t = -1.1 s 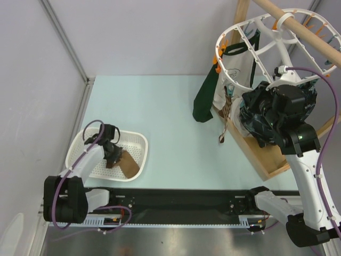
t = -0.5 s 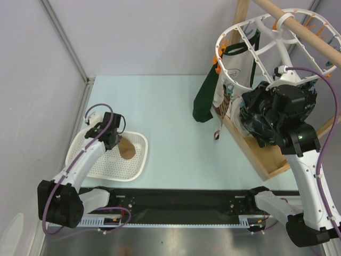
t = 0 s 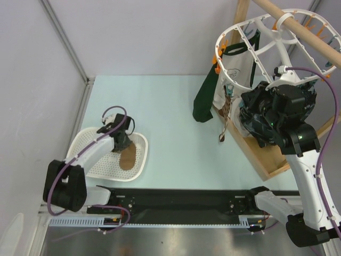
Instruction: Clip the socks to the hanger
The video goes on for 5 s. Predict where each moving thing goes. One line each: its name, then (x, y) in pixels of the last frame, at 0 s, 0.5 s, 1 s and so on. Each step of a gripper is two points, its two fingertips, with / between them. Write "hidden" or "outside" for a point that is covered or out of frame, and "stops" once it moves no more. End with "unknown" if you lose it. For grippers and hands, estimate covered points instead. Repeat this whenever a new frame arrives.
brown sock: (127, 155) (127, 157) (128, 158) (124, 151) (156, 127) (201, 123) (223, 121) (226, 121) (228, 117) (231, 117) (226, 127)
teal clothes peg: (242, 103) (242, 103) (240, 104) (240, 104) (238, 104) (235, 103) (234, 102) (233, 102) (232, 101) (233, 99) (236, 99)
robot's left gripper: (124, 147)/(124, 146) (116, 152)/(127, 142) (121, 159)/(127, 147) (121, 148)/(121, 148) (159, 122)/(159, 122) (200, 125)/(200, 125) (220, 120)/(220, 120) (221, 121)/(221, 121) (225, 115)/(225, 115) (227, 115)/(227, 115) (212, 116)/(226, 130)
robot's right gripper: (245, 95)/(247, 95) (245, 95)/(247, 95) (244, 96)/(246, 96) (243, 96)/(245, 97) (239, 97)/(241, 97) (236, 96)/(238, 96) (235, 95)/(237, 96) (234, 95)/(236, 96) (234, 95)/(236, 96) (229, 97)/(238, 98) (228, 102)/(247, 106)

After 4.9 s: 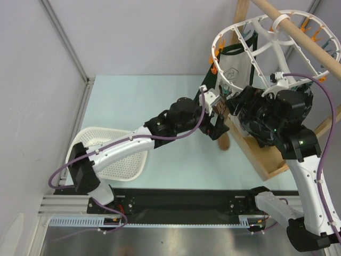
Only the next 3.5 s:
brown sock: (224, 127) (240, 131) (249, 142) (245, 137) (239, 131) (242, 123) (245, 122) (241, 122)
white round clip hanger: (276, 51) (280, 59) (286, 63) (285, 60) (284, 56) (283, 54) stops
teal clothes peg: (234, 98) (243, 108) (249, 117) (248, 110) (247, 102) (250, 99) (254, 100) (252, 100)
robot's left gripper: (215, 114)/(229, 128) (182, 115)/(196, 127) (166, 123)/(179, 132) (169, 129)/(181, 137) (170, 132)/(182, 140) (160, 136)/(171, 143) (147, 134)/(152, 138) (145, 132)/(147, 139)
robot's right gripper: (227, 101)/(245, 105) (234, 111)/(254, 113) (245, 115)/(266, 121) (240, 100)/(263, 104) (239, 119)/(262, 122) (222, 142)/(237, 143) (214, 141)/(224, 144) (214, 140)/(224, 144)

